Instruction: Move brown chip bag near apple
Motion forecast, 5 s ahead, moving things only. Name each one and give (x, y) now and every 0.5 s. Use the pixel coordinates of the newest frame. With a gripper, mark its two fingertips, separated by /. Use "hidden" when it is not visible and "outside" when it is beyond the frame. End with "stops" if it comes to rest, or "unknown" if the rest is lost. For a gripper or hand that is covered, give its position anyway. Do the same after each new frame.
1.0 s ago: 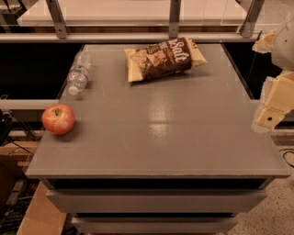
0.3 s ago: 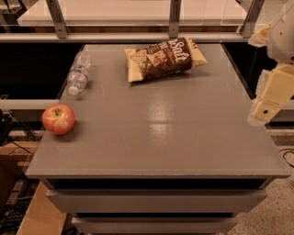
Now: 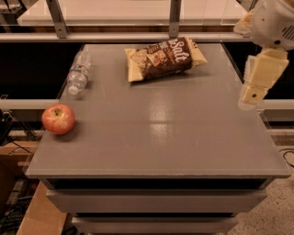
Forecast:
brown chip bag: (164, 59) (164, 59) (164, 59) (164, 59) (164, 59) (164, 59) (164, 59) (164, 60) (166, 59) (170, 61) (169, 62)
robot gripper: (246, 107)/(243, 93) (226, 84)/(223, 71) (203, 69)/(198, 57) (186, 68)/(181, 55) (175, 69)/(169, 54) (170, 71)/(164, 54) (172, 76)/(165, 56) (173, 78)/(168, 61) (174, 75)/(171, 65) (176, 72)/(174, 66) (174, 71)/(173, 66)

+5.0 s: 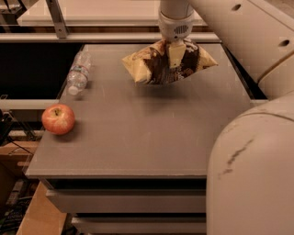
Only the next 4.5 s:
brown chip bag: (169, 62) (158, 72) (143, 88) (131, 100) (126, 103) (125, 103) (124, 103) (124, 103) (124, 103) (122, 106)
robot gripper: (174, 71)/(173, 66) (165, 81)/(164, 76) (153, 97)/(153, 90) (141, 108)/(140, 101) (135, 111)/(135, 104) (138, 114)/(134, 101) (140, 116)/(133, 98) (144, 120)/(132, 92) (144, 119)/(131, 92) (144, 116)/(131, 89)

